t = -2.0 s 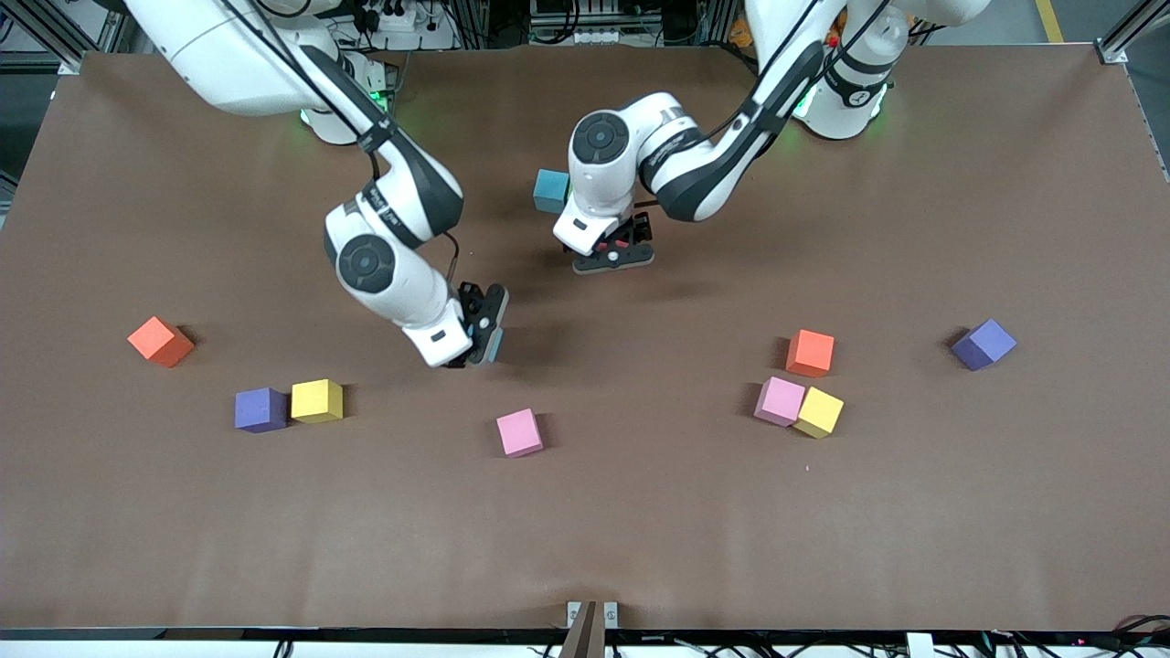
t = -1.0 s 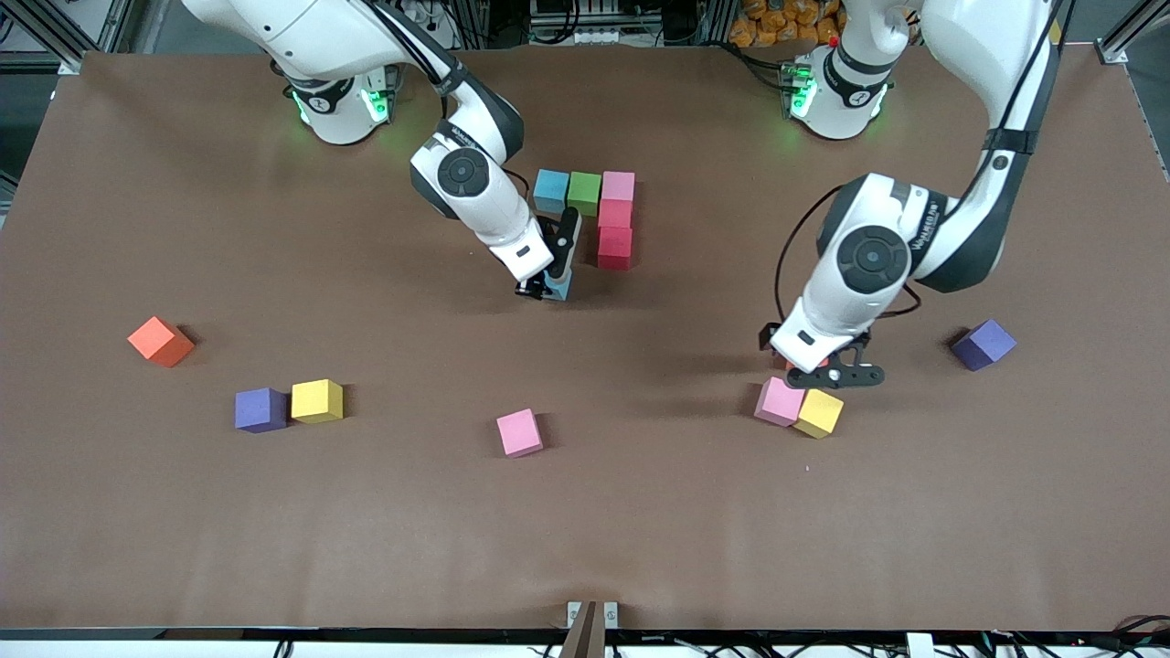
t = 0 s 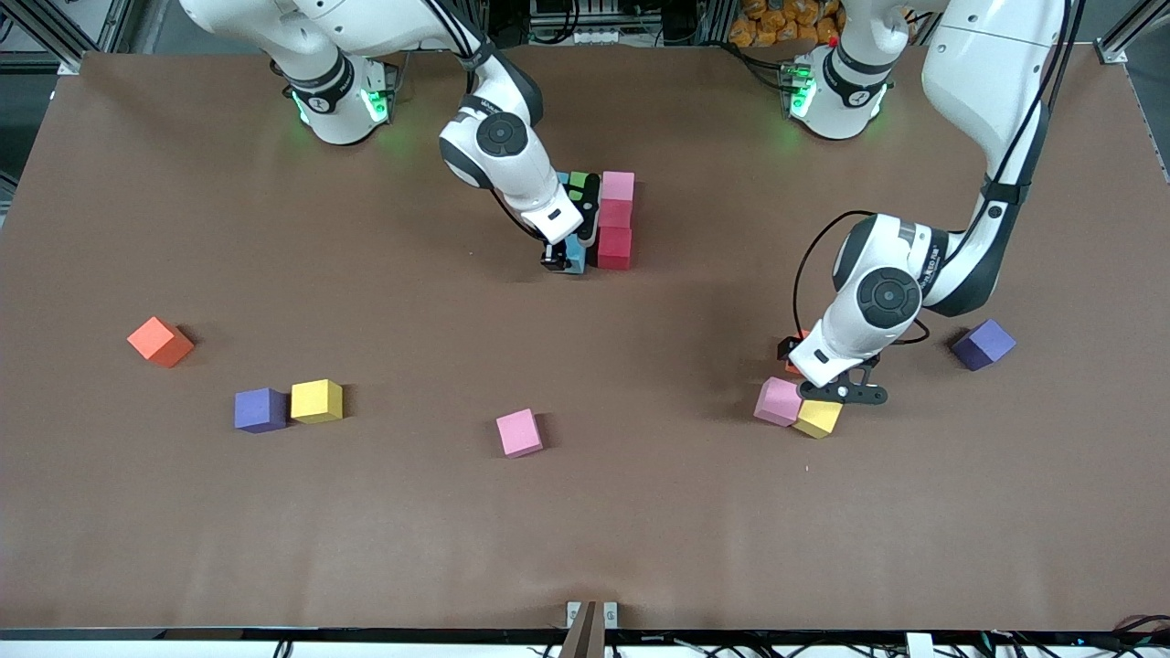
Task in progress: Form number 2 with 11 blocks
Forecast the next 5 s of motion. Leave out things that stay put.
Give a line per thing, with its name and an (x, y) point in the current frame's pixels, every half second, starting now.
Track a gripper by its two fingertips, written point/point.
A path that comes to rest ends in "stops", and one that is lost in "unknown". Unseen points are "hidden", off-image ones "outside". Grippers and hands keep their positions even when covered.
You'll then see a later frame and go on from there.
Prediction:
orange block: (810, 353) (810, 353) (810, 353) (810, 353) (810, 353) (810, 353) (810, 352) (811, 348) (805, 341) (797, 334) (780, 323)
robot's left gripper: (793, 363)/(844, 366) (789, 355)/(839, 363) (791, 346)/(840, 354) (794, 348)/(844, 356) (796, 350)/(840, 357) (799, 352)/(836, 359) (806, 359)/(832, 363) (804, 343)/(833, 348) (794, 321)/(823, 326) (792, 321)/(821, 325) (771, 315)/(799, 321)
robot's right gripper: (566, 266)/(569, 242) (565, 264)/(569, 241) (566, 262)/(571, 238) (572, 259)/(578, 235) (573, 262)/(579, 239) (575, 261)/(580, 238) (577, 261)/(583, 238) (578, 261)/(584, 238) (582, 262)/(588, 239) (581, 268)/(592, 231) (571, 264)/(584, 225)

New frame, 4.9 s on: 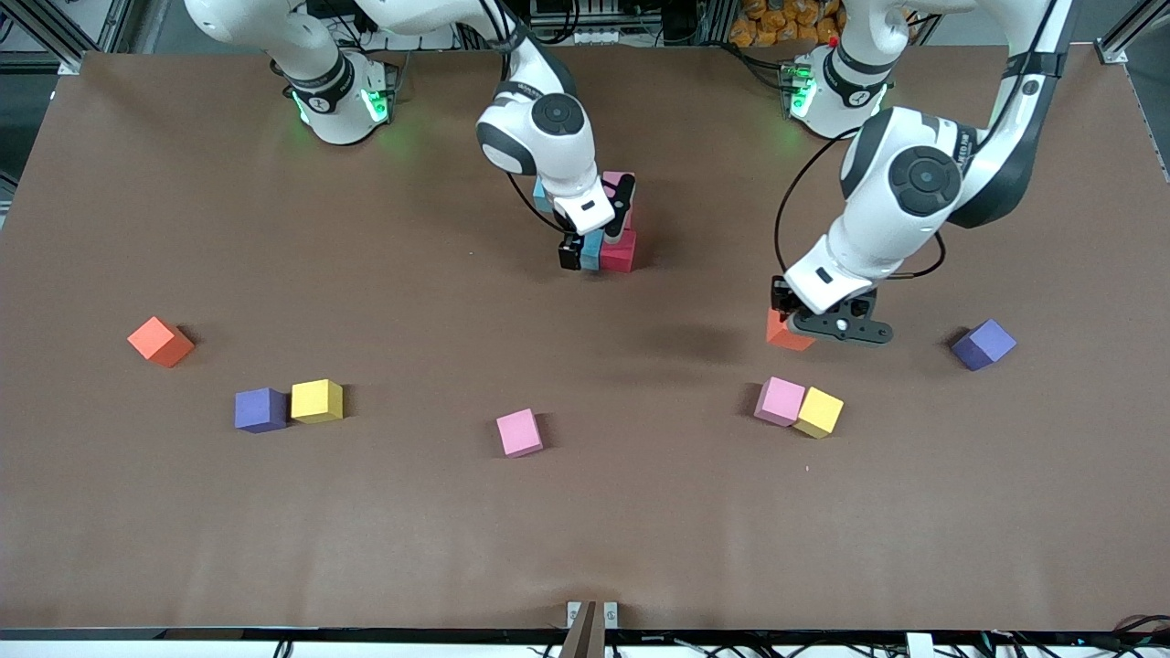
orange block: (792, 329) (743, 306) (682, 272) (614, 252) (573, 244) (558, 244) (550, 239) stops
yellow block: (316, 400) (316, 400) (316, 400) (316, 400) (316, 400) (316, 400) (317, 401) (328, 406) (341, 408) (353, 406) (366, 397)
robot's left gripper: (783, 319)/(811, 323) (732, 294)/(760, 305) (675, 253)/(697, 269) (595, 226)/(611, 246) (563, 227)/(573, 249) (550, 229)/(557, 250) (546, 224)/(548, 246) stops
robot's right gripper: (575, 267)/(587, 228) (533, 279)/(553, 238) (434, 339)/(471, 302) (337, 383)/(378, 344) (309, 409)/(325, 360) (314, 429)/(314, 381) (311, 428)/(313, 381) (319, 423)/(322, 393) (335, 418)/(342, 388) (329, 429)/(339, 398) (336, 422)/(349, 393)

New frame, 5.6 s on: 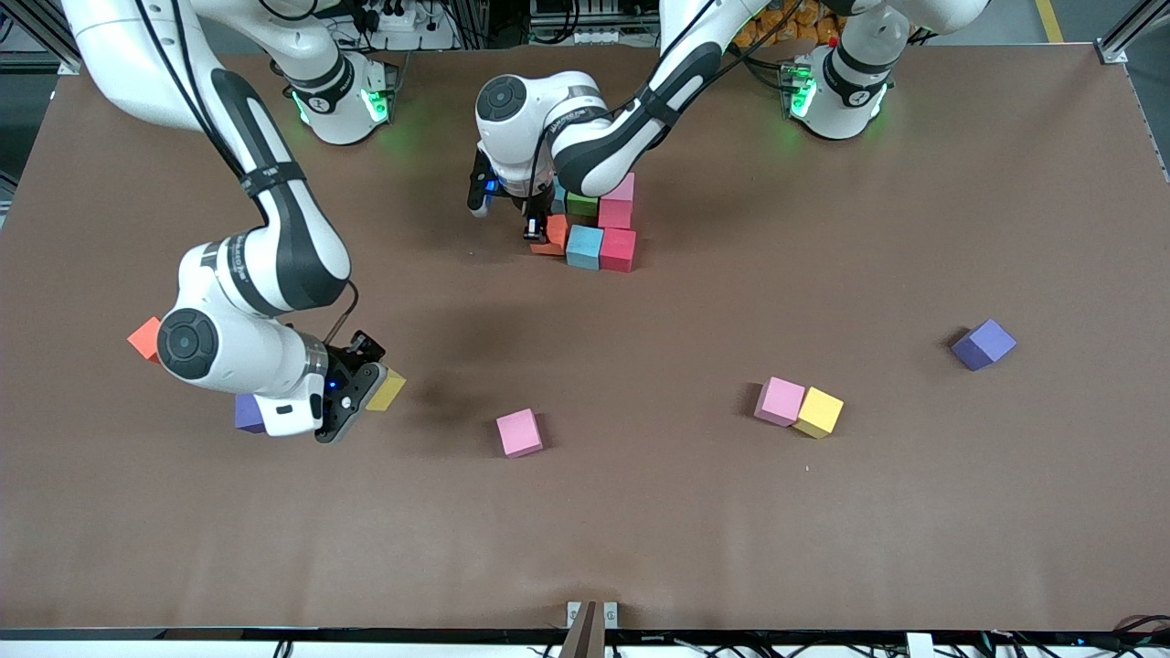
yellow block: (380, 387) (393, 378) (407, 368) (420, 359) stops
robot's right gripper: (362, 396)/(381, 370) (375, 374)/(401, 355) (400, 359)/(431, 348) stops

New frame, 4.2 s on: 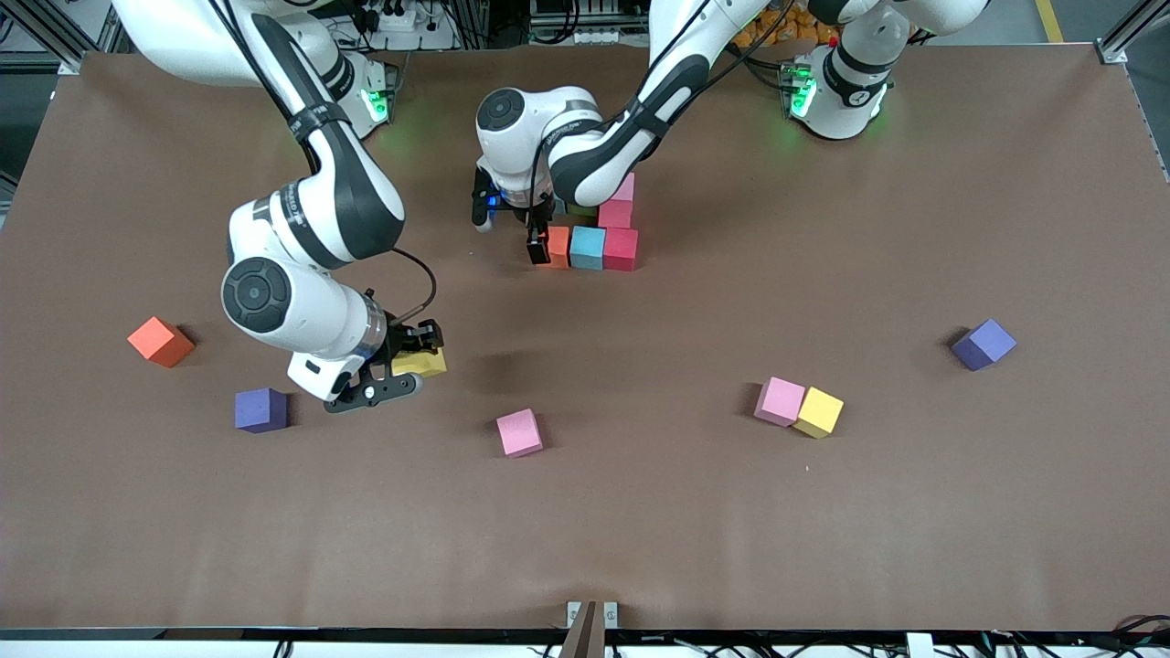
yellow block: (420, 358) (420, 358) (427, 355) (463, 338) (500, 320) (532, 305) (533, 299) (535, 298) (539, 295) stops
robot's left gripper: (545, 221)/(545, 260) (533, 212)/(536, 253) (550, 209)/(565, 250) (633, 262)/(678, 291) (776, 323)/(836, 342) (769, 352)/(827, 342) (762, 401)/(802, 364) (774, 423)/(793, 374) stops
robot's right gripper: (402, 357)/(433, 349) (402, 357)/(433, 349) (405, 355)/(437, 347) (465, 339)/(495, 335) (515, 313)/(544, 312) (518, 300)/(546, 300) (521, 294)/(548, 295) (523, 296)/(550, 298) stops

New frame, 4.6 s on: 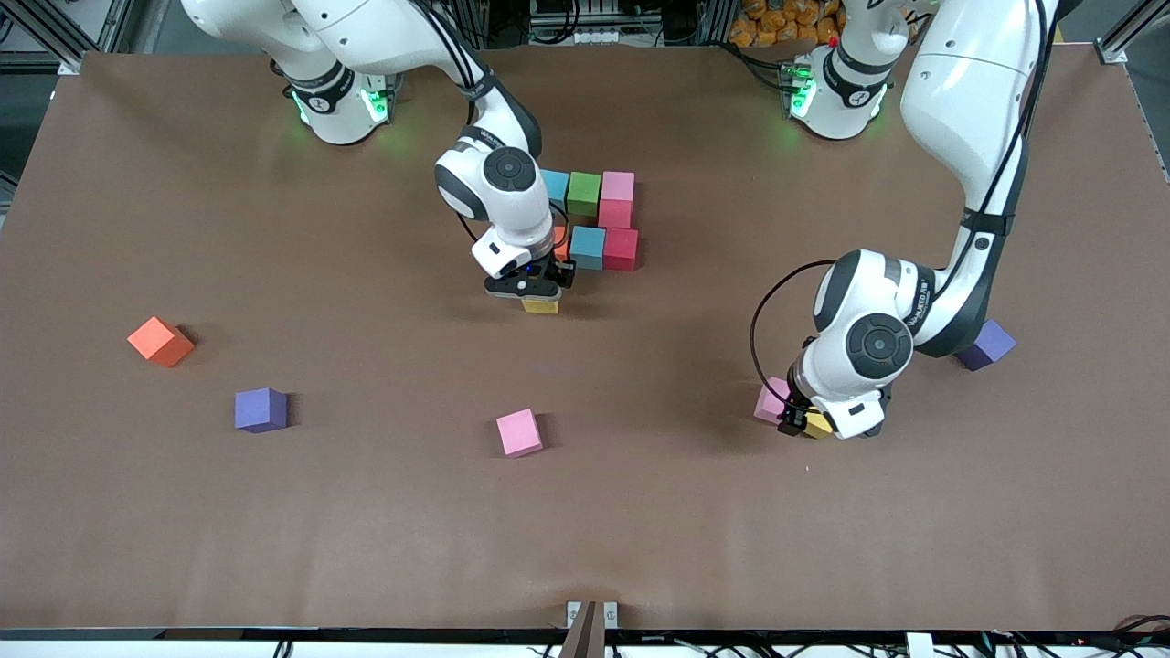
pink block: (779, 400) (779, 400) (779, 400) (779, 400) (779, 400) (779, 400) (779, 405) (774, 408) (756, 403) (722, 387) (683, 368)
robot's left gripper: (784, 419)/(797, 370) (781, 420)/(794, 373) (777, 423)/(790, 376) (776, 425)/(789, 378) (775, 427)/(788, 381) (773, 429)/(787, 384) (778, 426)/(789, 396) (771, 425)/(789, 399) (748, 416)/(773, 397) (706, 395)/(737, 384) (658, 373)/(692, 370)
robot's right gripper: (528, 291)/(555, 293) (530, 288)/(557, 290) (533, 283)/(560, 285) (535, 279)/(562, 281) (536, 278)/(562, 280) (520, 273)/(564, 277) (527, 275)/(570, 284) (530, 275)/(573, 285) (502, 293)/(548, 298) (487, 327)/(537, 329) (490, 376)/(541, 369)

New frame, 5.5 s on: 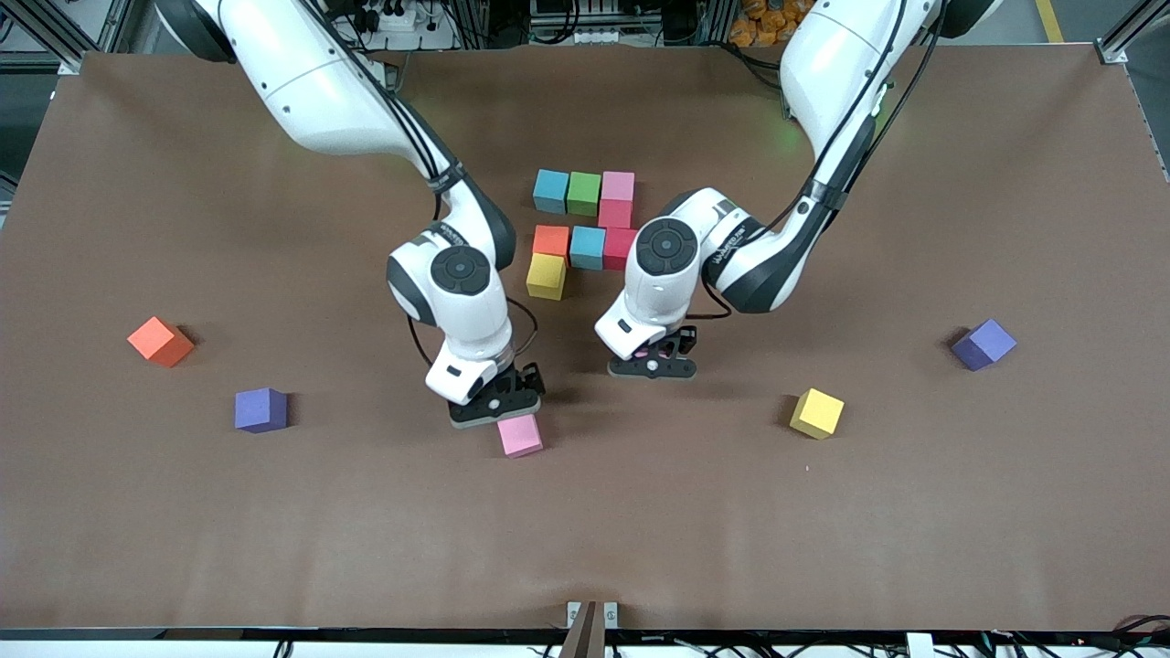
pink block: (645, 349) (612, 329) (587, 321) (579, 318) (572, 315) (562, 312) (553, 310) hidden hidden hidden hidden
pink block: (519, 433) (519, 433) (519, 433) (519, 435) (485, 452) (440, 465) hidden (419, 459) stops
robot's left gripper: (628, 353)/(662, 355) (604, 332)/(637, 338) (581, 325)/(613, 333) (571, 322)/(602, 331) (568, 322)/(598, 331) (553, 319)/(584, 327) (541, 322)/(573, 326) (536, 317)/(568, 317) stops
robot's right gripper: (474, 420)/(526, 409) (486, 437)/(536, 428) (497, 441)/(546, 432) (505, 445)/(538, 439) (469, 465)/(496, 455) (417, 482)/(442, 464) (403, 478)/(426, 459) (402, 470)/(422, 449) (416, 457)/(435, 434) (409, 463)/(425, 437) (406, 465)/(421, 438)

